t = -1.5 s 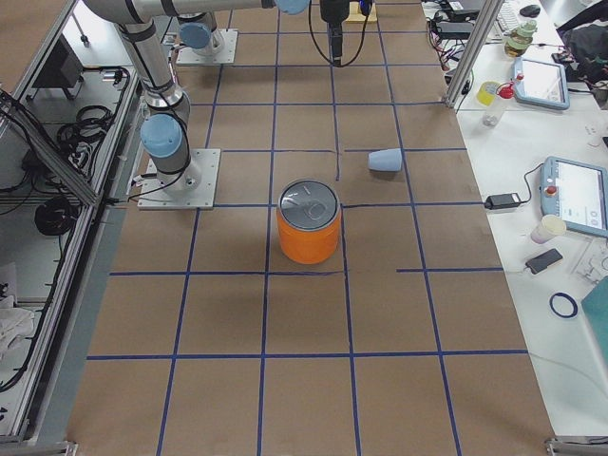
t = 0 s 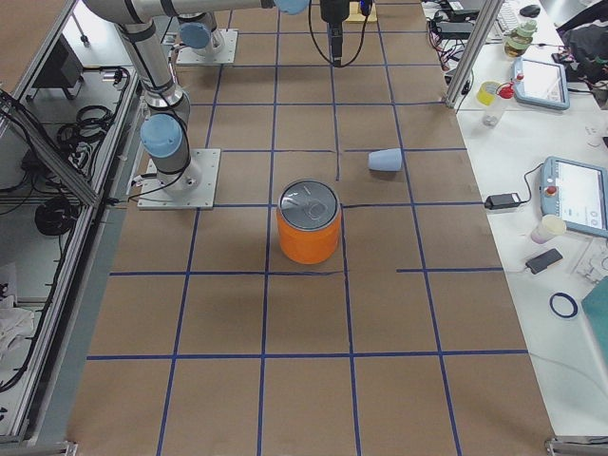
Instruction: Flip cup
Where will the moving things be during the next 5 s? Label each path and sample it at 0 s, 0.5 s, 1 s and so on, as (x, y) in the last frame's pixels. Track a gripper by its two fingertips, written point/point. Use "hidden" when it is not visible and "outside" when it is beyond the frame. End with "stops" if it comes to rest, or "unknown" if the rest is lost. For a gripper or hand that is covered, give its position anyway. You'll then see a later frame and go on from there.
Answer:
light blue cup: (385, 161) (385, 161) (385, 161) (385, 160) (383, 154) (374, 123) (365, 92) (358, 82) (352, 82) (349, 84) (348, 85)
robot's right gripper: (336, 50)/(337, 68) (363, 81)/(363, 100) (380, 127)/(380, 145) (386, 148)/(386, 166) (389, 155)/(389, 171) (387, 129)/(389, 145) (367, 84)/(377, 96) (352, 78)/(369, 81) (343, 85)/(361, 83) (338, 90)/(355, 88) (336, 86)/(357, 84)

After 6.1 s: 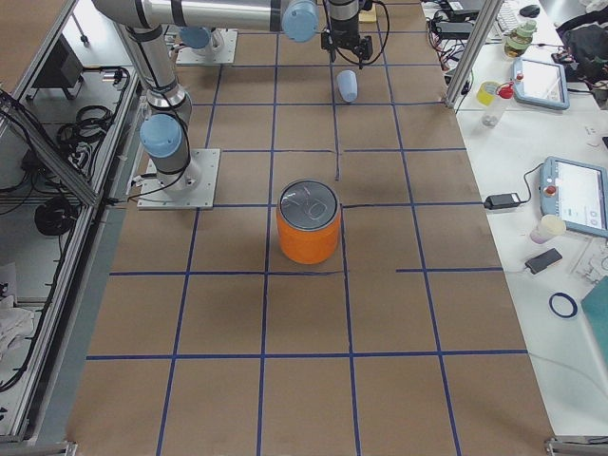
light blue cup: (348, 85) (348, 85) (348, 85) (348, 85) (348, 85) (348, 85) (348, 85) (348, 85) (349, 84) (351, 82) (354, 68)
robot's left gripper: outside outside outside (350, 24)/(353, 22) (353, 44)/(357, 40) (352, 64)/(357, 58) (349, 74)/(357, 68) (350, 79)/(358, 73) (353, 80)/(357, 77) (358, 74)/(359, 74) (368, 58)/(369, 58)
robot's right gripper: (335, 62)/(361, 68) (325, 57)/(342, 72) (325, 50)/(331, 67) (326, 47)/(329, 64) stops

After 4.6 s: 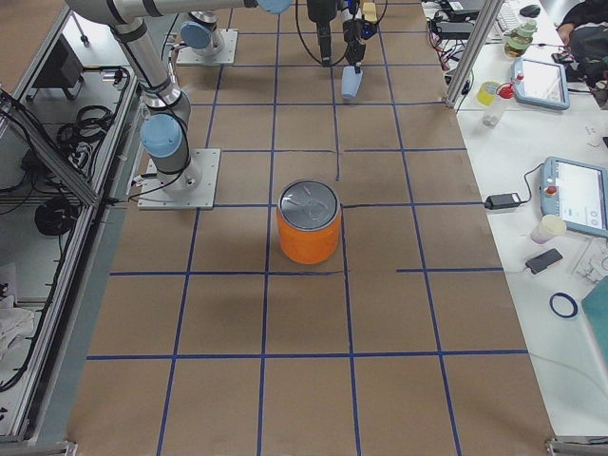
light blue cup: (351, 82) (354, 67) (357, 52) (360, 37) (362, 34) (365, 32) (363, 34) stops
robot's left gripper: (359, 73)/(360, 72) (369, 57)/(370, 56) (368, 43)/(369, 43) (366, 31)/(366, 32) (371, 30)/(371, 31) (368, 34)/(369, 35) (366, 38)/(366, 38) (364, 34)/(365, 39) (354, 14)/(355, 25) outside outside

